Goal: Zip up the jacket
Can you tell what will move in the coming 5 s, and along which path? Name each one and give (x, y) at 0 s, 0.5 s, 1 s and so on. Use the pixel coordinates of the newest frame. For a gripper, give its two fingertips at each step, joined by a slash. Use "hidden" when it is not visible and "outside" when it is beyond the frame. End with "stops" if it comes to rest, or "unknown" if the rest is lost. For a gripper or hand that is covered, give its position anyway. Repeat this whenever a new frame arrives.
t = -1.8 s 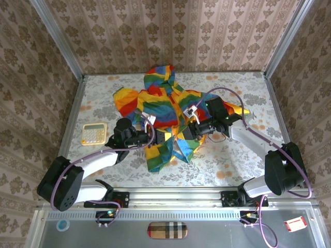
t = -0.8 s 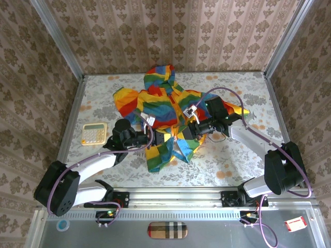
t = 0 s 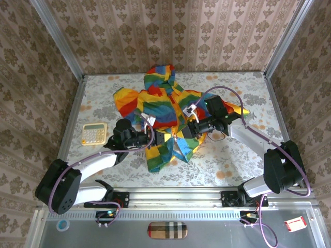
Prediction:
robot's left gripper: (170, 136)/(170, 136) (169, 133)/(169, 133) (167, 135)/(167, 135) (167, 135)/(167, 135) (167, 136)/(167, 136) (167, 137)/(167, 137) (166, 139)/(166, 139) (167, 142)/(167, 142) (166, 144)/(167, 144) (159, 138)/(164, 139) (164, 139)/(166, 140)

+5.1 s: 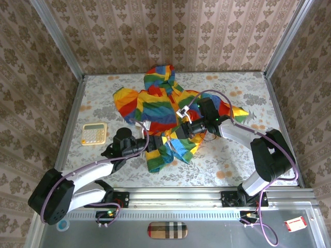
robot's left gripper: (165, 139)/(166, 139) (168, 144)/(168, 144) (168, 156)/(168, 156) (168, 153)/(168, 153) (168, 150)/(168, 150) (167, 149)/(167, 149) (167, 149)/(167, 149) (167, 149)/(167, 149) (166, 150)/(166, 150) (164, 153)/(164, 153) (164, 152)/(164, 152)
robot's right gripper: (171, 136)/(171, 136) (173, 140)/(173, 140) (177, 143)/(181, 141) (179, 148)/(183, 144) (169, 155)/(174, 149) (170, 153)/(171, 151) (171, 152)/(173, 148) (170, 152)/(172, 149) (170, 150)/(170, 150) (171, 147)/(171, 147) (171, 155)/(173, 148)

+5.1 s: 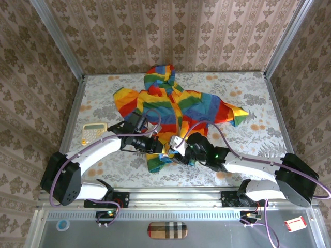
robot's left gripper: (164, 152)/(164, 152) (164, 152)/(164, 152) (164, 152)/(164, 152) (164, 151)/(164, 151) (162, 151)/(162, 151) (162, 151)/(162, 151) (160, 156)/(161, 156) (159, 160)/(159, 160) (157, 162)/(157, 162) (156, 165)/(156, 165) (155, 161)/(155, 161)
robot's right gripper: (169, 154)/(172, 148) (167, 153)/(170, 147) (169, 151)/(170, 148) (168, 149)/(168, 148) (169, 146)/(169, 146) (171, 141)/(171, 141) (177, 132)/(177, 132) (178, 122)/(178, 122) (178, 112)/(178, 112) (179, 102)/(179, 102) (183, 90)/(183, 90)

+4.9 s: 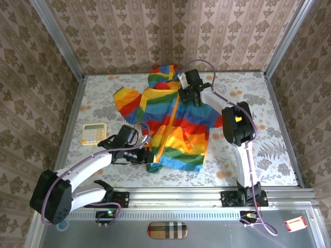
robot's left gripper: (155, 161)/(155, 161) (155, 161)/(155, 161) (155, 159)/(155, 159) (149, 161)/(154, 160) (135, 129)/(144, 129) (106, 107)/(125, 109) (103, 123)/(122, 125) (96, 119)/(115, 118) (98, 116)/(116, 116) stops
robot's right gripper: (183, 92)/(183, 92) (184, 82)/(184, 82) (186, 81)/(186, 81) (192, 77)/(199, 74) (203, 94)/(212, 91) (216, 114)/(236, 112) (225, 117)/(244, 119) (224, 117)/(242, 118) (223, 112)/(241, 113) stops

